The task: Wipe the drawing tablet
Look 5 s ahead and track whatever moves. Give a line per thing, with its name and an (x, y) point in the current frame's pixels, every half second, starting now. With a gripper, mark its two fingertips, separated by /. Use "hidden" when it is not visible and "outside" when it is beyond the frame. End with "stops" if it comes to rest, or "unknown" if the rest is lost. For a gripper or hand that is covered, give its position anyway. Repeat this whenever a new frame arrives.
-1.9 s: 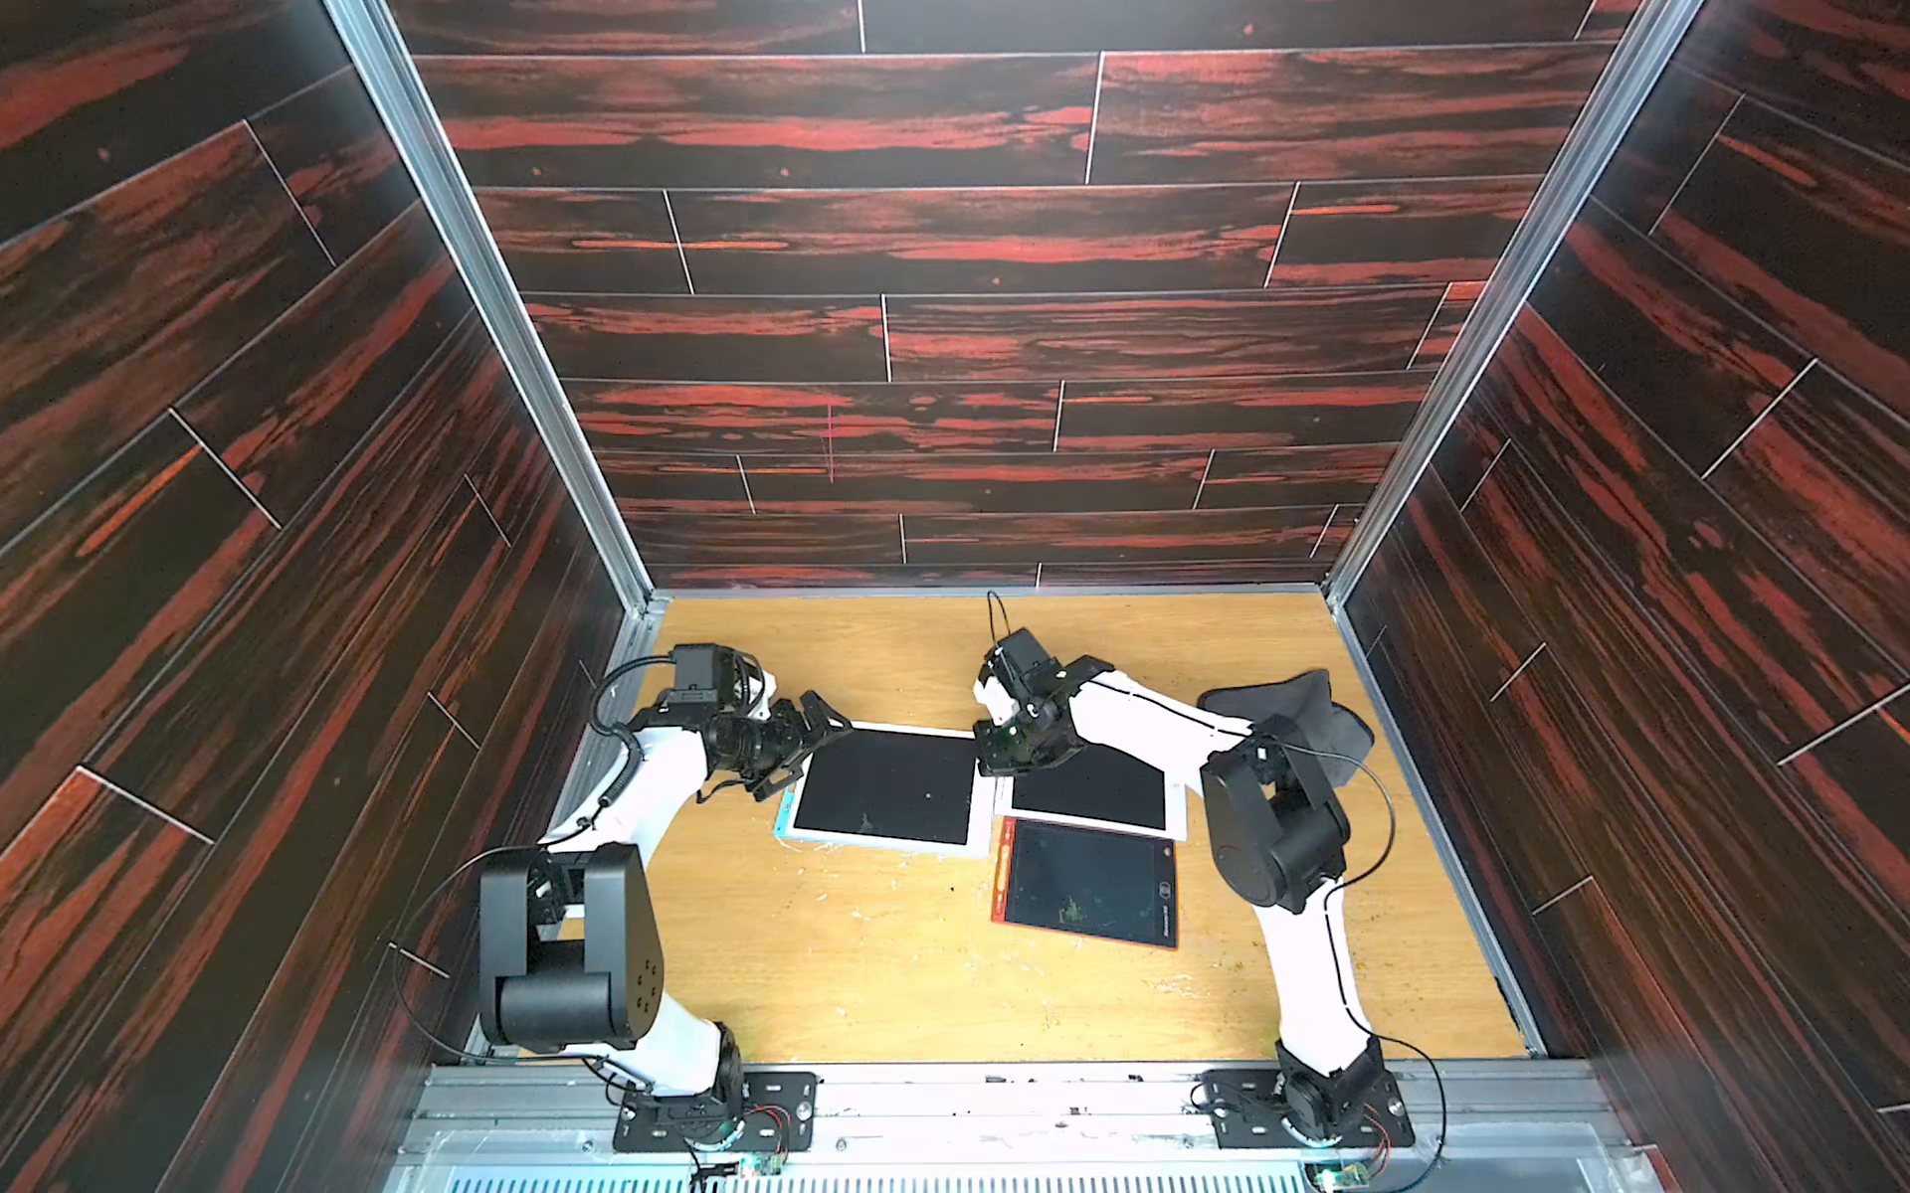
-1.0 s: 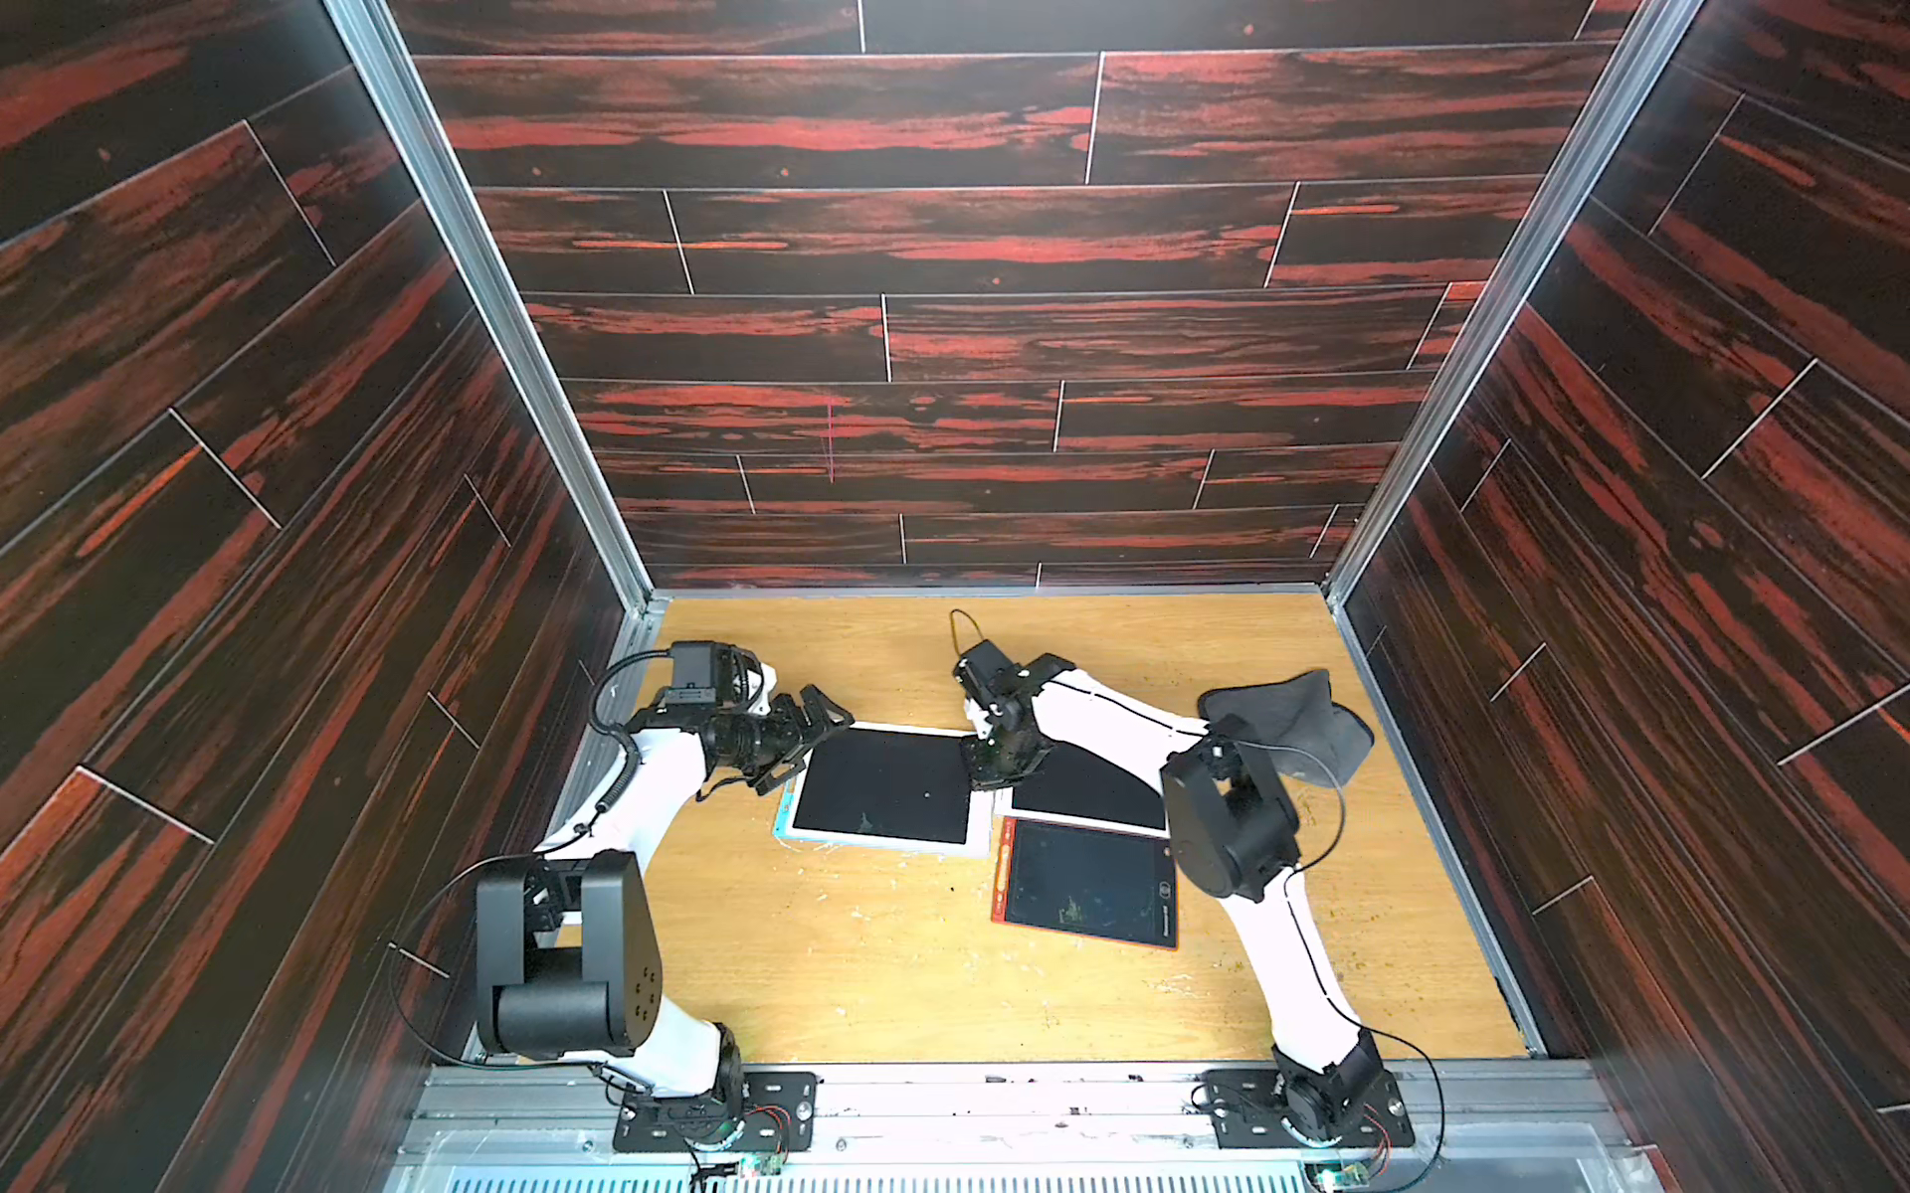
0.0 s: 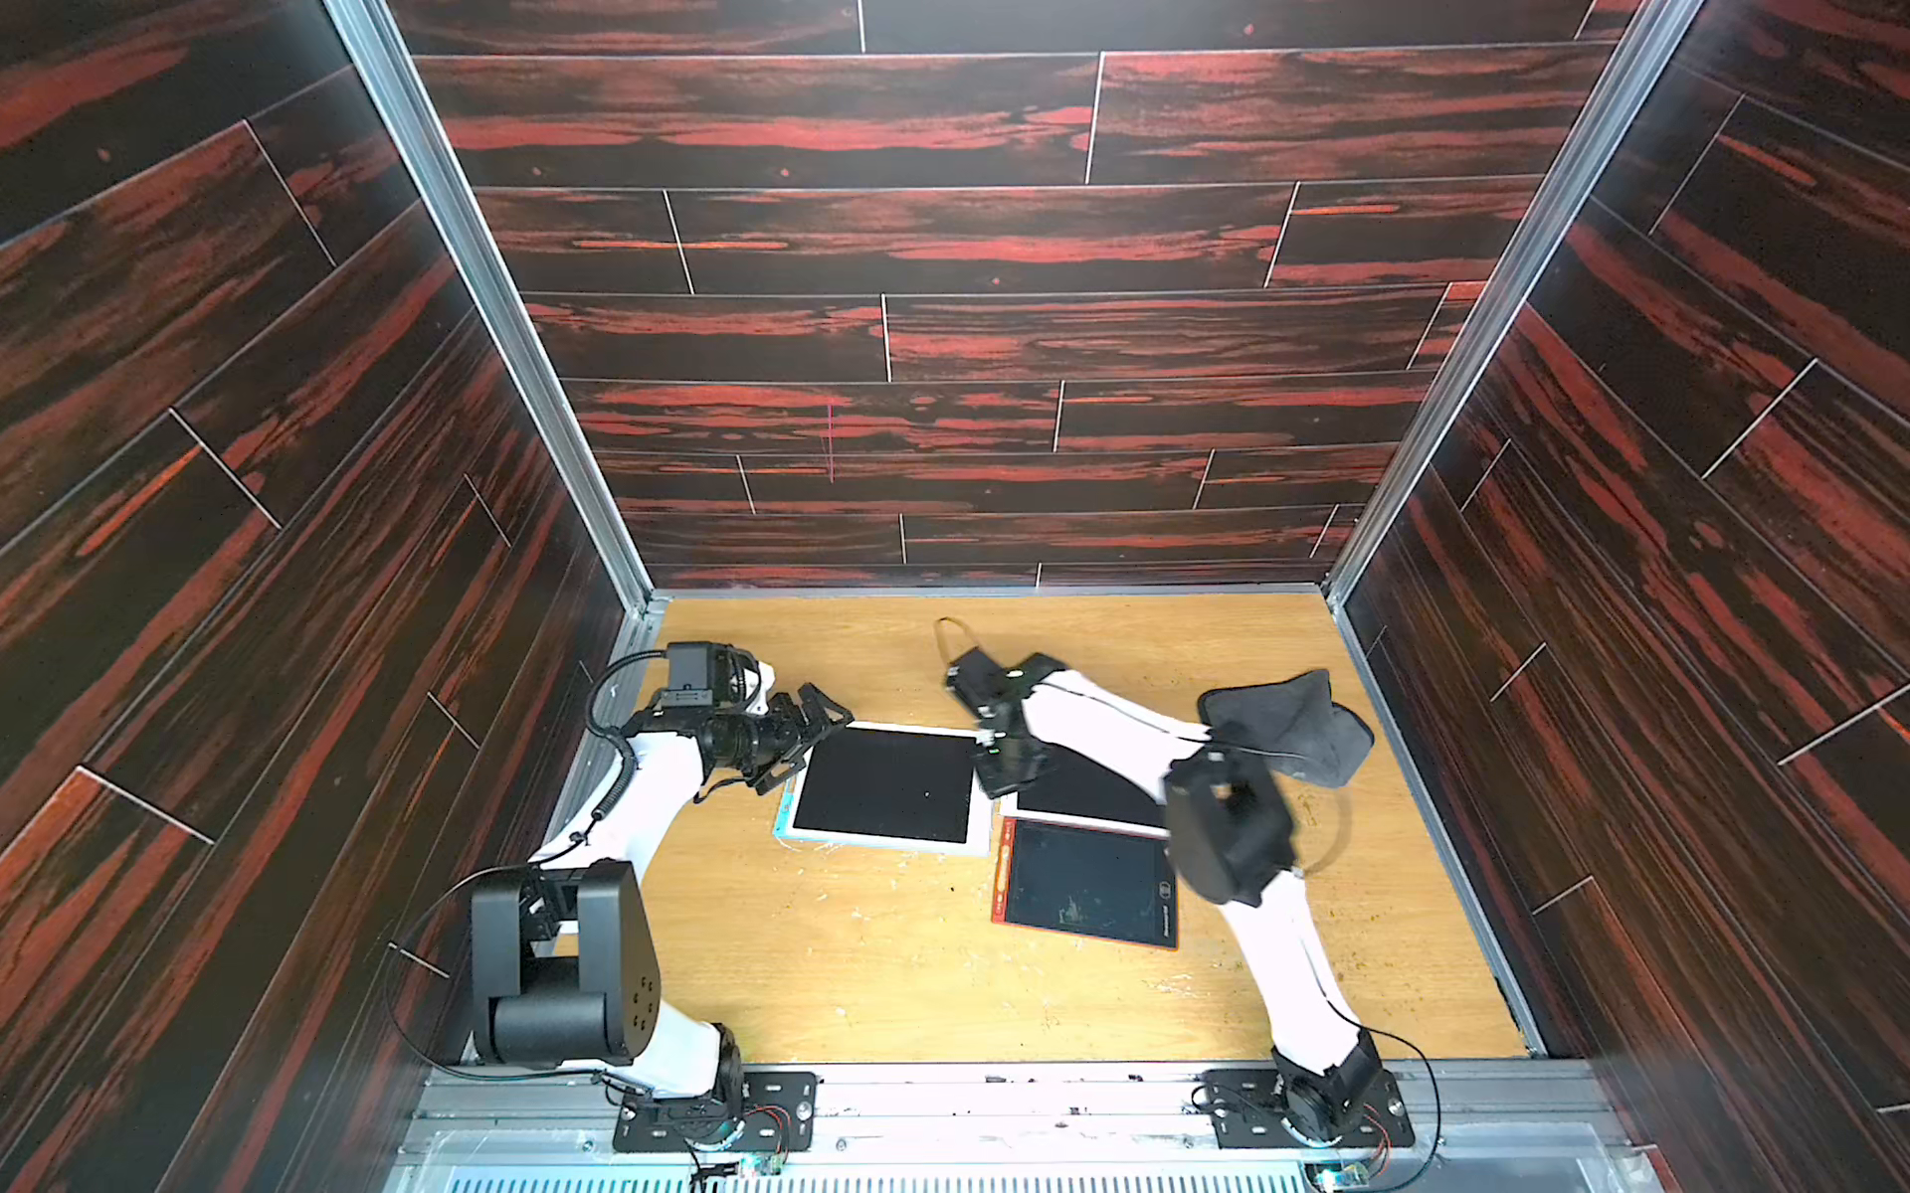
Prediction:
robot's right gripper: (1011, 785)/(1014, 784) (1162, 865)/(1164, 865) (1163, 896)/(1165, 896) (1164, 900)/(1166, 900) (1159, 900)/(1161, 901) (1165, 854)/(1167, 855) (1154, 873)/(1155, 873) (1151, 880)/(1153, 880) (1159, 882)/(1161, 883) (1164, 892)/(1166, 892) (1159, 898)/(1162, 898)

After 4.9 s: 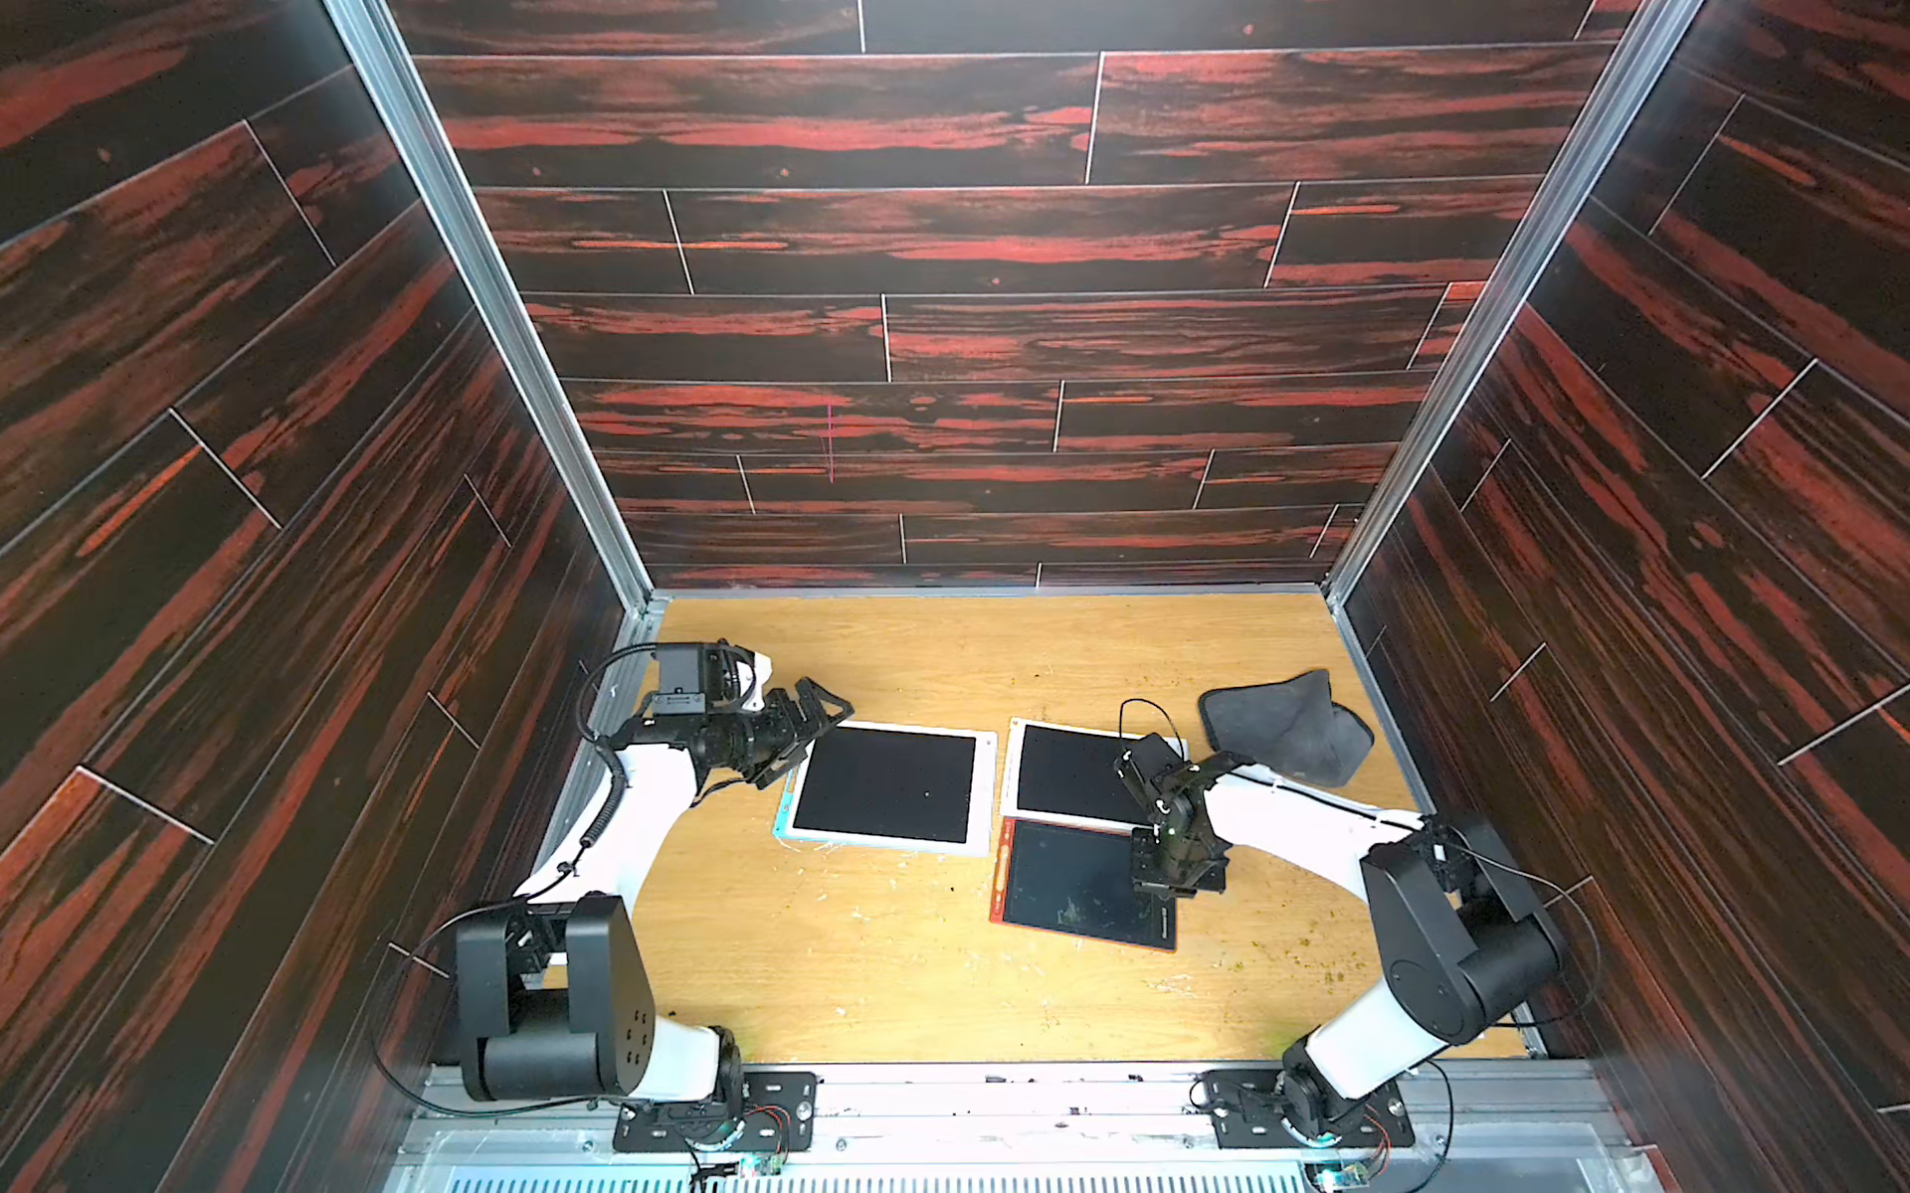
grey and blue cloth: (1289, 728) (1289, 728) (1289, 728) (1289, 728) (1289, 728) (1289, 728) (1284, 731) (1280, 717) (1246, 685) (1211, 741) (1136, 771)
robot's left gripper: (806, 750)/(849, 709) (806, 750)/(849, 709) (806, 736)/(848, 697) (779, 738)/(825, 702) (793, 803)/(837, 764) (814, 819)/(858, 781) (826, 820)/(869, 782) (822, 813)/(869, 776) (832, 792)/(877, 755) stops
robot's right gripper: (1161, 895)/(1163, 895) (1158, 900)/(1162, 900) (1138, 769)/(1148, 770) (1157, 711)/(1193, 719) (1183, 741)/(1257, 767) (1290, 695)/(1348, 739) (1277, 726)/(1320, 760) (1296, 725)/(1299, 728) (1290, 682)/(1296, 683) (1240, 724)/(1245, 722) (1108, 753)/(1113, 752)

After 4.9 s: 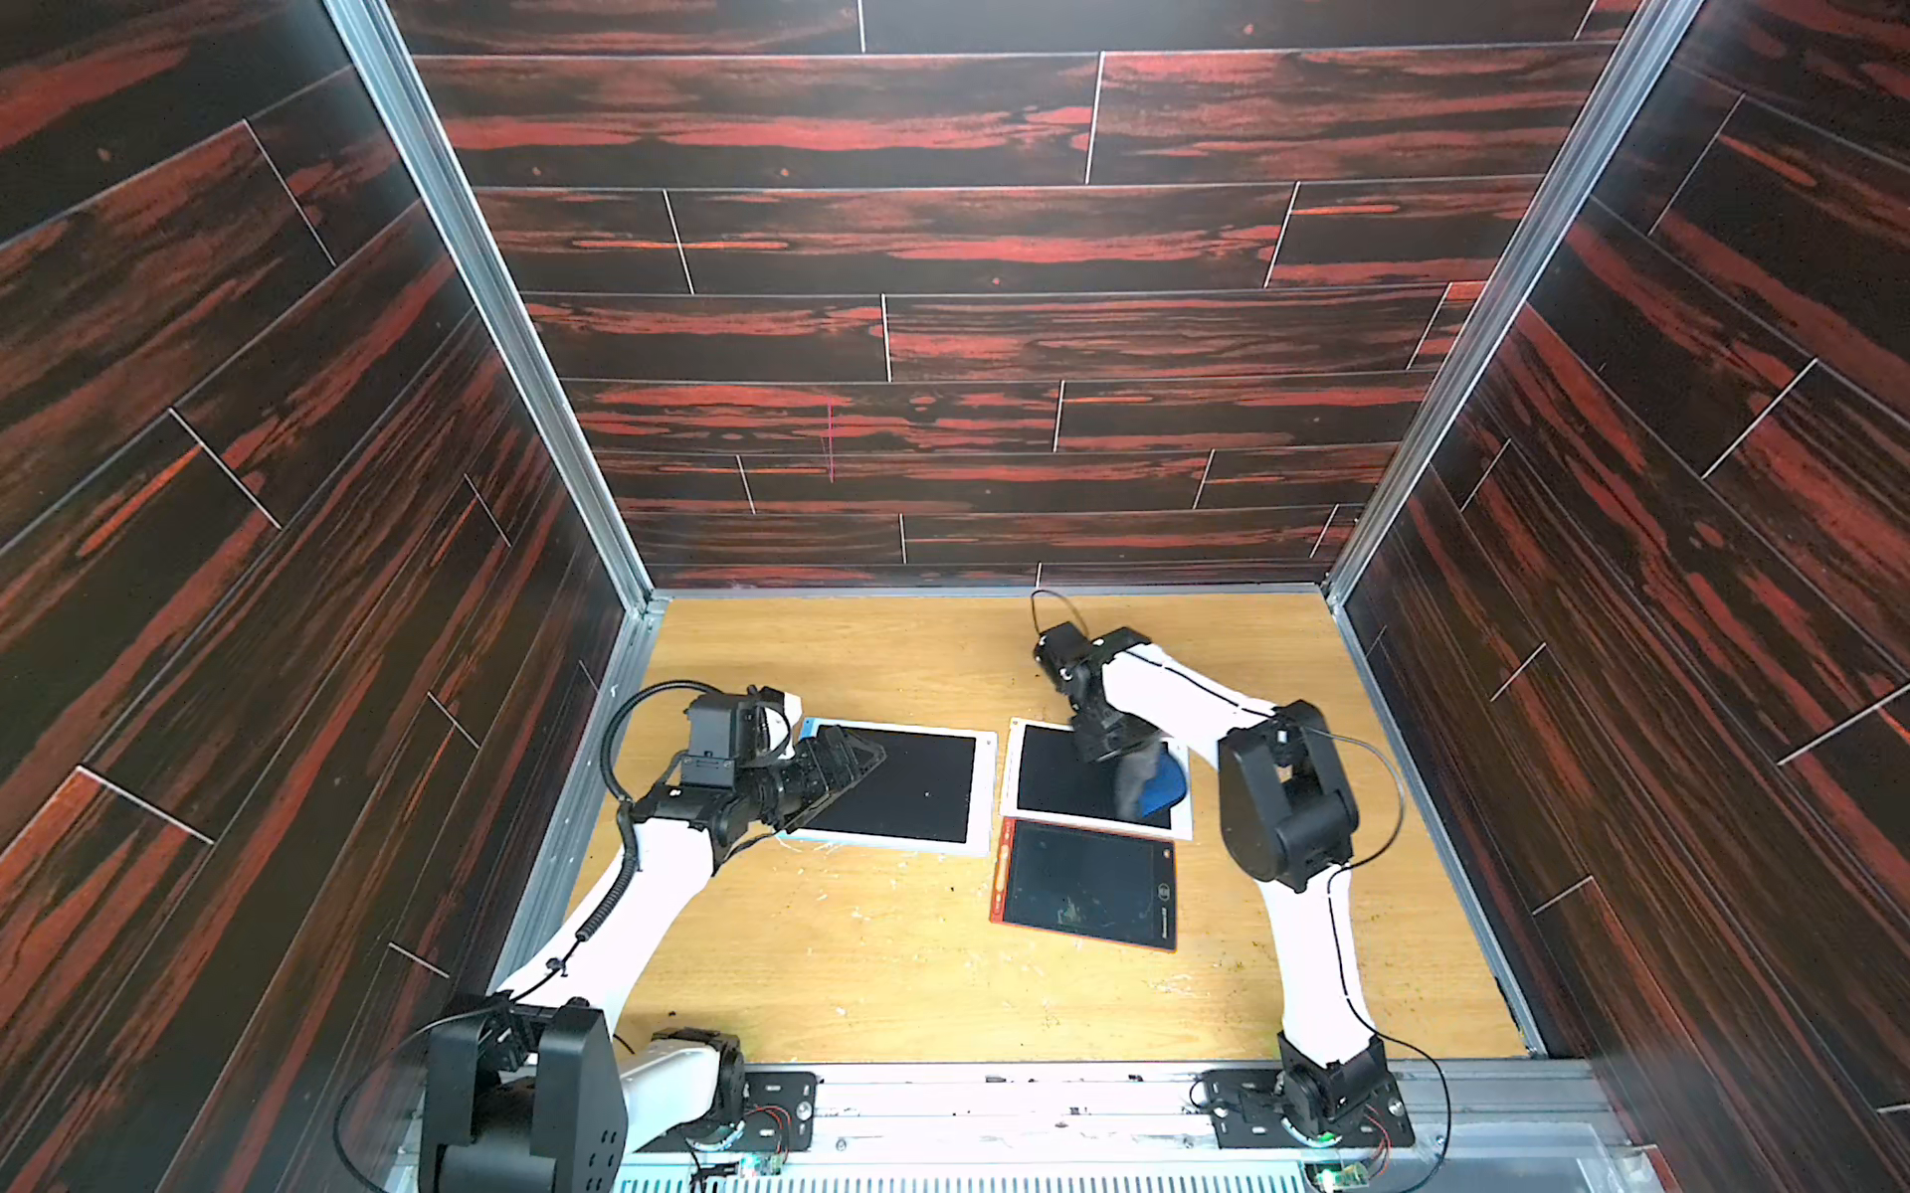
grey and blue cloth: (1146, 772) (1069, 764) (1096, 798) (1126, 867) (1077, 945) (1116, 939) (1194, 1023) (1193, 1025) (1178, 998) (1131, 890) (1281, 777)
red-framed drawing tablet: (1083, 883) (1083, 883) (1083, 883) (1078, 913) (1065, 987) (1068, 990) (1068, 990) (1064, 985) (1057, 970) (1042, 944) (1042, 942)
robot's left gripper: (835, 789)/(881, 753) (832, 795)/(880, 759) (832, 794)/(879, 759) (830, 792)/(878, 757) (829, 792)/(876, 757) (901, 903)/(954, 889) (950, 972)/(1010, 960) (966, 967)/(1026, 952) (960, 908)/(1021, 888) (962, 849)/(1020, 829) (889, 753)/(956, 739)
robot's right gripper: (1129, 748)/(1133, 746) (1011, 739)/(1015, 739) (1120, 783)/(1125, 785) (1044, 849)/(1049, 850) (1049, 913)/(1054, 913) (1099, 902)/(1105, 901) (1172, 989)/(1178, 990) (1168, 994)/(1174, 995) (1155, 963)/(1161, 963) (1118, 851)/(1124, 852) (1282, 748)/(1302, 761)

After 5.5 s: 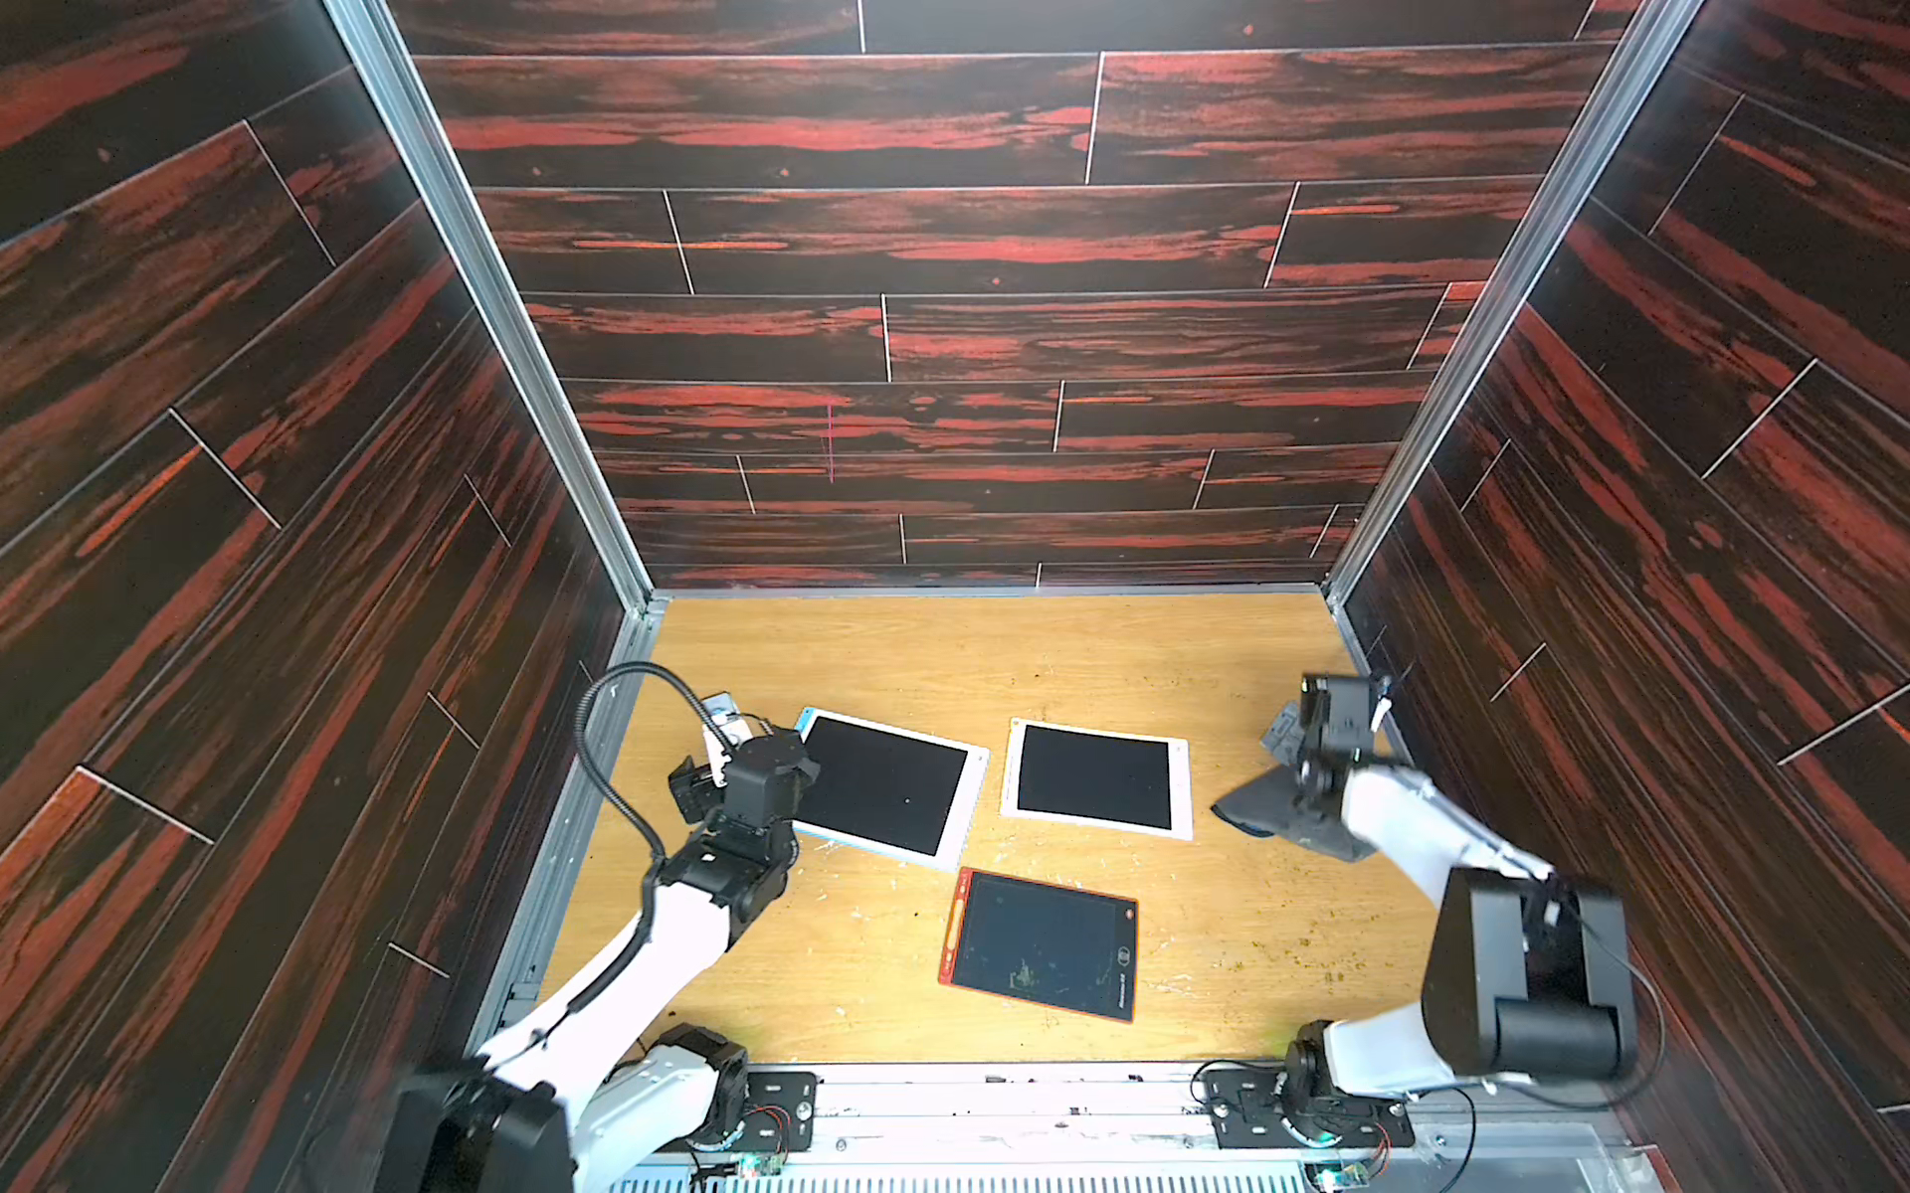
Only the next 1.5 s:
robot's right gripper: (1295, 726)/(1364, 768) (1263, 704)/(1340, 722) (1236, 738)/(1308, 746) (1234, 735)/(1305, 743)

